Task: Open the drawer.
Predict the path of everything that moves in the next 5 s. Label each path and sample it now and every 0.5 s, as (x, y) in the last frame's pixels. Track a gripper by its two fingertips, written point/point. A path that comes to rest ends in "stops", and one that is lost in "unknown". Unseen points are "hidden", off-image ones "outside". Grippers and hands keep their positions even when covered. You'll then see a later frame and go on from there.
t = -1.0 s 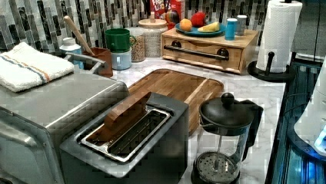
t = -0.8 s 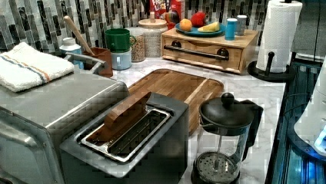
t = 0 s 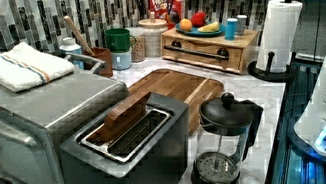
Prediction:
wooden drawer with black handle: (207, 48) (207, 48) (207, 48) (207, 48) (207, 48) (207, 48) (207, 48) (207, 48) (207, 49) (204, 51) (198, 56)
robot gripper: (142, 18)/(169, 15) (154, 29)/(174, 22) (165, 33)/(177, 24) (173, 31)/(184, 23) (175, 37)/(185, 27) (180, 49)/(189, 40) (185, 62)/(194, 51) (186, 65)/(196, 54) (185, 65)/(195, 55) (179, 69)/(190, 59) (172, 76)/(182, 65)

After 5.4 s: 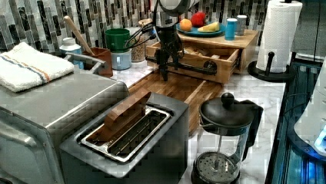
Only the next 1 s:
robot gripper: (166, 81)/(176, 70) (162, 83)/(174, 72) (158, 84)/(172, 73)

